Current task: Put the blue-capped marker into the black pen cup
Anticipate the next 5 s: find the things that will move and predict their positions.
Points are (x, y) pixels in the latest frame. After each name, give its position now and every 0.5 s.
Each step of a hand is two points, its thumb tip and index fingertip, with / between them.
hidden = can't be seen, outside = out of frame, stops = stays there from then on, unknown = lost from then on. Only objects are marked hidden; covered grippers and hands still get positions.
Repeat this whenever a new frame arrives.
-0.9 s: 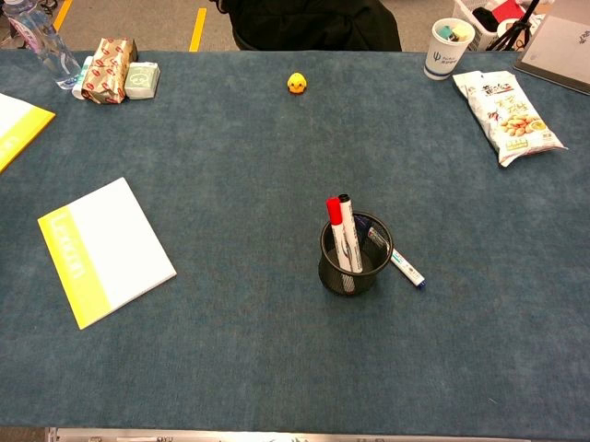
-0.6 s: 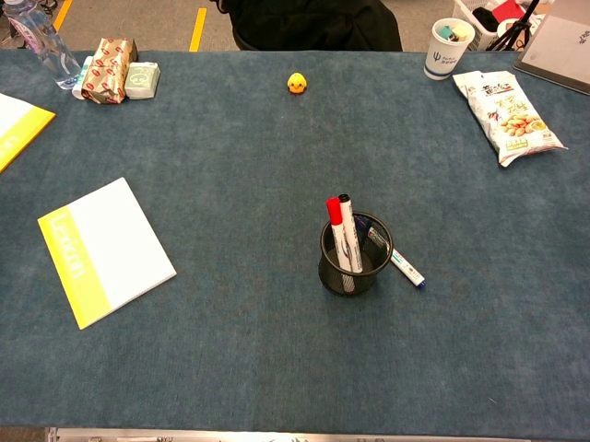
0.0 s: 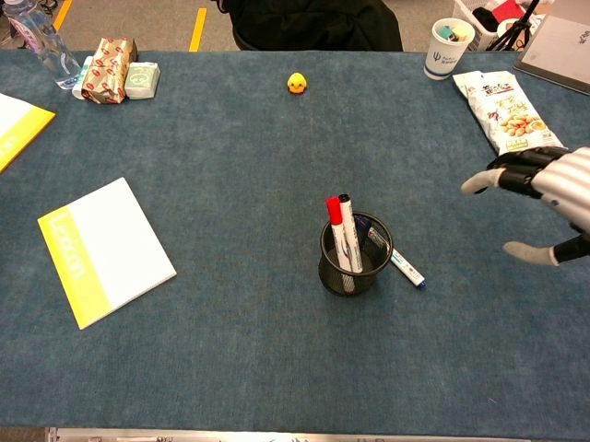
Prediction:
blue-capped marker: (390, 252) (390, 252) (390, 252) (405, 236) (436, 209) (442, 203) (442, 203) (442, 202) (436, 200) (416, 202) (416, 205)
five-fingered robot hand: (506, 247)/(463, 189) (458, 295)/(410, 247) (444, 319)/(395, 276) (452, 302)/(405, 261) (461, 268)/(420, 224) (503, 210)/(470, 163) (484, 215)/(446, 164) (477, 218)/(433, 175) (462, 221)/(419, 183) (437, 224)/(403, 196) (431, 227)/(406, 207)

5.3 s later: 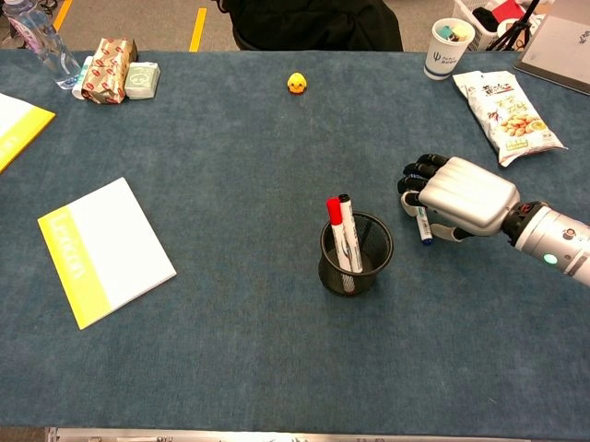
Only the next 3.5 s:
blue-capped marker: (419, 207) (437, 202) (440, 187) (424, 160) (378, 211) (359, 246) (354, 246) (353, 245)
black-capped marker: (351, 239) (351, 239) (351, 239) (351, 239) (351, 239) (351, 239) (361, 238) (363, 238)
five-fingered robot hand: (431, 228)/(411, 213) (434, 224)/(425, 212) (436, 211)/(429, 197) (427, 182)/(417, 162) (389, 229)/(378, 206) (370, 261)/(360, 239) (374, 251)/(336, 175) (469, 184)/(445, 127)

